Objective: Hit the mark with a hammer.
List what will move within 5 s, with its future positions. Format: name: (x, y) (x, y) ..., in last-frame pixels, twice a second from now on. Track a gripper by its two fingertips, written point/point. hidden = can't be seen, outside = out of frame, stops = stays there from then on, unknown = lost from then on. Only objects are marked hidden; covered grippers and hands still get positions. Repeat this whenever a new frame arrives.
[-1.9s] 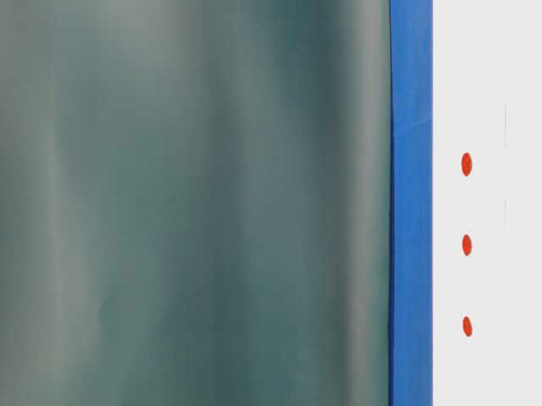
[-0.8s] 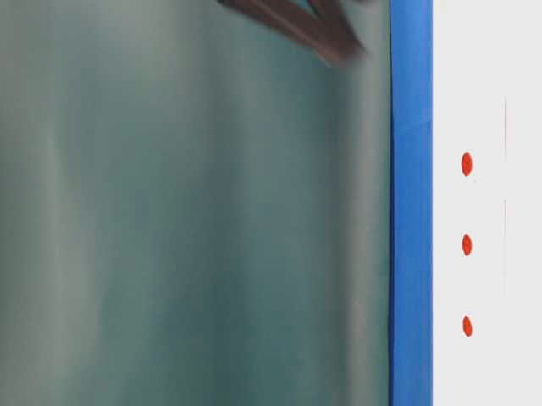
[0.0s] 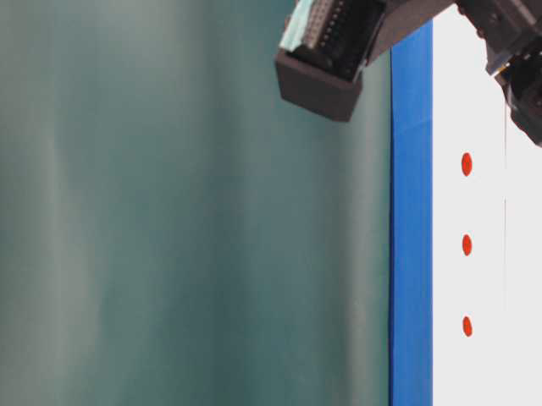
wooden mallet: hidden hidden hidden hidden (303, 283) (273, 283) (223, 288) (187, 288) (179, 287) (168, 285) (170, 284)
right gripper: (540, 220)/(540, 211) (540, 214)/(540, 211) (485, 214)/(482, 214) (398, 218)/(391, 218) (316, 222)/(304, 222) (291, 228)/(274, 227) (244, 241)/(215, 240) (208, 245)/(172, 246) (202, 245)/(166, 246) (191, 243)/(155, 244) (192, 242)/(156, 243)

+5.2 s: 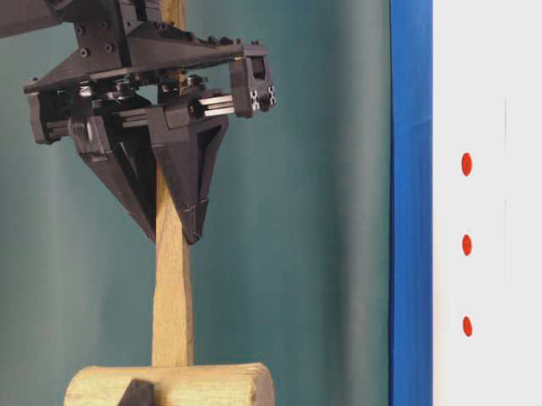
wooden mallet: (173, 284) (177, 284) (182, 284) (187, 285) (192, 286) (197, 288) (197, 292) (208, 292) (259, 283) (256, 271) (254, 259)
right gripper: (194, 242)/(158, 243) (197, 242)/(163, 243) (203, 241)/(168, 242) (223, 224)/(183, 226) (243, 208)/(197, 210) (263, 191)/(212, 195) (262, 204)/(245, 211) (265, 202)/(251, 210) (283, 183)/(272, 190) (282, 174)/(272, 180) (281, 165)/(271, 170)
left gripper: (142, 381)/(148, 398) (152, 354)/(155, 372) (155, 355)/(158, 370) (155, 358)/(158, 363) (155, 361)/(158, 355) (155, 364)/(158, 348) (152, 368)/(154, 350) (170, 372)/(169, 353) (140, 404)/(163, 378) outside outside

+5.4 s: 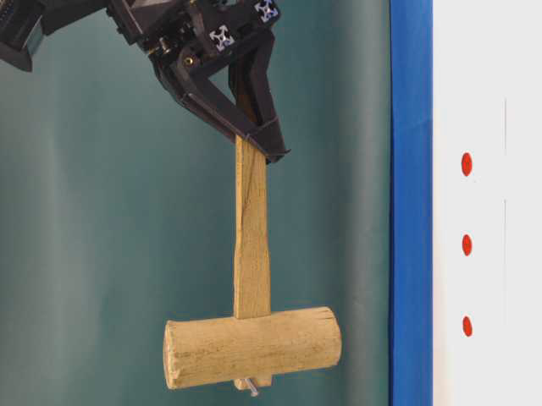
wooden mallet: (252, 250) (369, 243) (323, 215) (265, 184) (385, 170) (327, 164) (328, 119) (359, 101) (307, 112) (262, 177) (257, 258)
right gripper: (280, 158)/(270, 162) (413, 150)/(401, 154) (363, 118)/(352, 122) (300, 81)/(290, 86) (425, 63)/(415, 68) (352, 55)/(343, 59) (342, 15)/(332, 16) (376, 0)/(366, 0) (337, 5)/(326, 8) (296, 62)/(285, 69) (287, 147)/(277, 154)

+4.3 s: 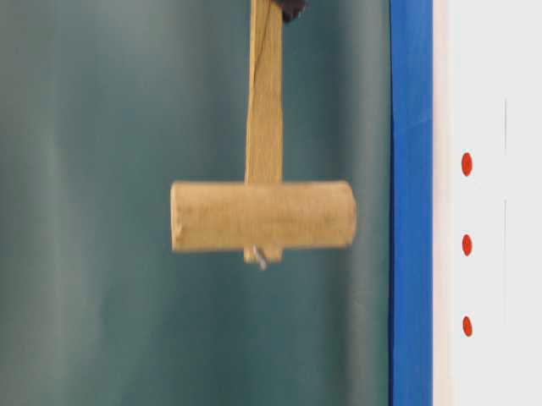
wooden mallet: (264, 127) (259, 250) (253, 271) (251, 285) (251, 285) (252, 285) (252, 284) (250, 284) (235, 286) (226, 288) (225, 288)
right gripper: (301, 13)/(289, 20) (290, 134)/(279, 141) (284, 166)/(274, 172) (280, 185)/(270, 190) (281, 185)/(271, 190) (282, 185)/(272, 190) (277, 189)/(260, 194) (276, 191)/(252, 197) (293, 193)/(261, 199) (302, 193)/(272, 200) (299, 193)/(282, 202)
left gripper: outside outside outside (248, 397)/(237, 389) (252, 346)/(235, 333) (253, 344)/(236, 338) (237, 339)/(237, 339) (218, 332)/(238, 339) (192, 323)/(243, 333) (176, 317)/(244, 329) (161, 315)/(244, 328)

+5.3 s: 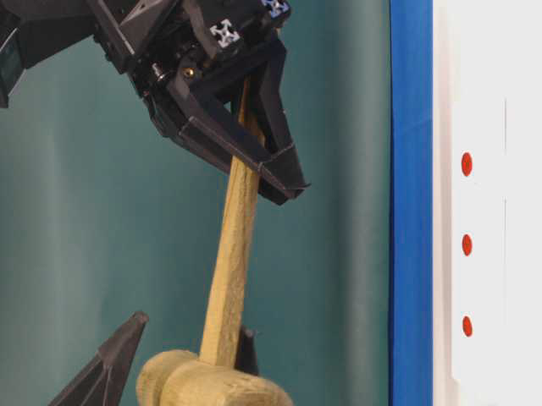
wooden mallet: (227, 288) (237, 253) (253, 239) (291, 249) (376, 267) (518, 271) hidden hidden hidden hidden hidden
right gripper: (298, 194)/(281, 202) (295, 149)/(280, 159) (311, 129)/(295, 140) (348, 124)/(331, 137) (431, 115)/(413, 132) (540, 140)/(540, 154) (540, 168)/(540, 177) (540, 177)/(540, 186) (540, 186)/(540, 190) (540, 194)/(540, 194) (536, 173)/(516, 176)

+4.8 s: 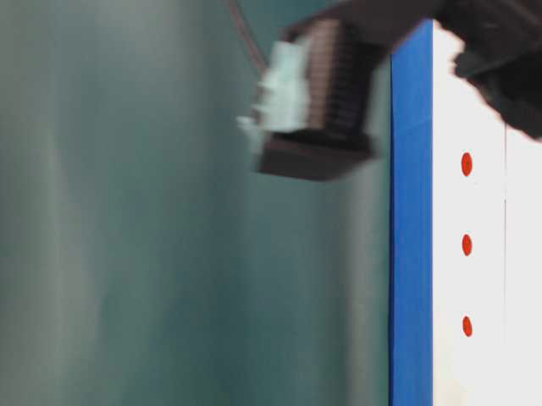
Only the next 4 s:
right gripper: (540, 186)/(540, 186) (525, 149)/(472, 159) (457, 128)/(398, 139) (353, 118)/(322, 124) outside outside outside outside outside

